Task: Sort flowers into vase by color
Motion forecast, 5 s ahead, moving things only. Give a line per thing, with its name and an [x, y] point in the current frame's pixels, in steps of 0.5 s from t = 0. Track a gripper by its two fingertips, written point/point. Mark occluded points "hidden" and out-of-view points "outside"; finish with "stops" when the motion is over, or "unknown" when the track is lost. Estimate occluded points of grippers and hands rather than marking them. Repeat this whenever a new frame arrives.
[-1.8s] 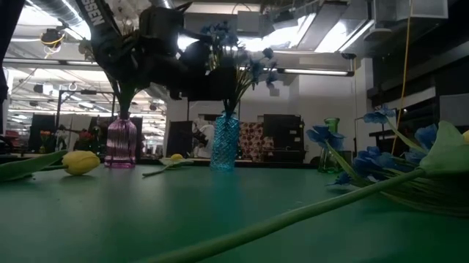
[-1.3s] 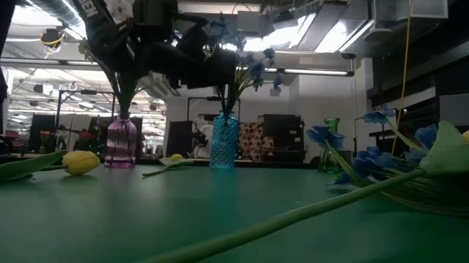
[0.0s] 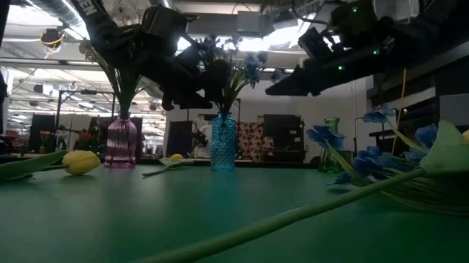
robot's left gripper: [214, 106]/[225, 102] [214, 107]/[226, 101] [214, 107]/[226, 101] [216, 107]/[227, 101] [215, 112]/[226, 106] [215, 113]/[227, 107] [214, 115]/[225, 109] [217, 115]/[229, 109] [225, 116]/[235, 108] [222, 105]/[232, 96] [206, 115]/[217, 108]
robot's right gripper: [266, 87]/[268, 87] [245, 92]/[249, 92] [227, 104]/[238, 105] [222, 103]/[233, 105] [219, 108]/[229, 110] [222, 109]/[227, 110] [223, 111]/[227, 111] [217, 110]/[225, 113] [219, 109]/[224, 110] [220, 109]/[223, 110] [225, 113]/[229, 114]

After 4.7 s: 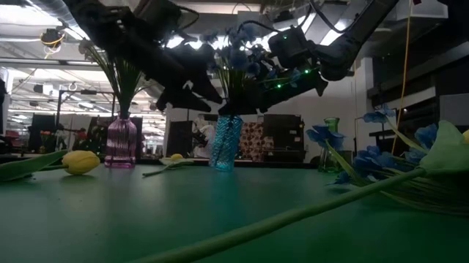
blue textured glass vase: [226, 140] [231, 141] [232, 142] [231, 142] [230, 142] [231, 142] [236, 142] [242, 142] [246, 142] [251, 143] [253, 143]
bunch of blue flowers: [238, 75] [237, 80] [234, 81] [234, 81] [234, 81] [235, 81] [238, 81] [242, 81] [246, 81] [250, 80] [254, 80]
robot's left gripper: [212, 109]/[222, 101] [206, 115]/[216, 108] [205, 117]/[215, 110] [205, 116]/[215, 110] [205, 116]/[215, 110] [202, 120]/[212, 114] [201, 120]/[211, 115] [201, 120]/[211, 115] [198, 123]/[208, 118] stops
robot's right gripper: [221, 111]/[225, 111] [225, 113]/[228, 114] [221, 113]/[224, 113] [220, 115]/[223, 116] [219, 113]/[221, 116] [221, 114]/[222, 117] [233, 115]/[234, 116] [238, 118]/[237, 118] [244, 120]/[241, 119] [253, 120]/[245, 119] [261, 128]/[248, 124]

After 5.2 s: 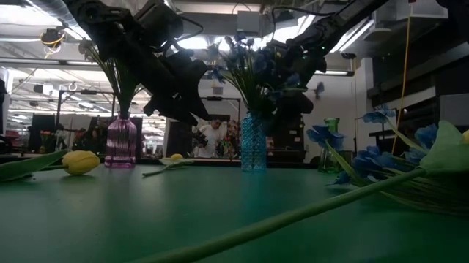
robot's right gripper: [267, 131]/[252, 128] [271, 123]/[256, 120] [291, 123]/[274, 119] [302, 106]/[286, 102] [329, 74]/[314, 70] [354, 61]/[339, 64] [316, 97]/[315, 96] [285, 87]/[285, 86] [271, 68]/[271, 67] [290, 57]/[290, 57] [311, 72]/[311, 72]

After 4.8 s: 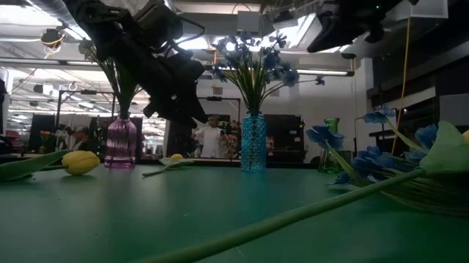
robot's left gripper: [197, 127]/[206, 122] [197, 127]/[206, 122] [196, 127]/[206, 123] [196, 127]/[206, 123] [196, 127]/[206, 123] [196, 127]/[205, 123] [194, 129]/[204, 125] [194, 129]/[204, 125] [195, 129]/[204, 124] [193, 131]/[202, 126] [190, 133]/[198, 130]
robot's right gripper: [309, 46]/[309, 46] [305, 103]/[305, 103] [284, 90]/[284, 89] [275, 78]/[275, 78] [270, 73]/[270, 73] [271, 74]/[271, 74] [305, 87]/[300, 81] [390, 42]/[368, 54] outside outside outside

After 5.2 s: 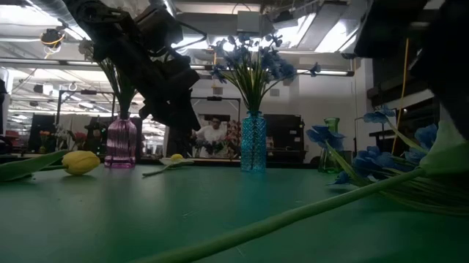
bunch of blue flowers: [407, 172] [407, 173] [368, 153] [354, 55] [329, 21] [300, 4] [293, 4] hidden hidden hidden hidden
yellow tulip: [363, 192] [358, 194] [338, 139] [334, 72] [305, 53] [286, 63] [257, 141] [245, 172] stops
robot's left gripper: [190, 133]/[198, 130] [190, 133]/[199, 130] [192, 133]/[200, 129] [203, 126]/[210, 114] [235, 49]/[232, 24] outside outside outside outside outside outside
robot's right gripper: outside outside [363, 173]/[361, 172] [350, 69]/[347, 68] [325, 45]/[321, 43] [295, 13]/[293, 12] [290, 9]/[287, 8] [281, 8]/[278, 7] outside outside outside

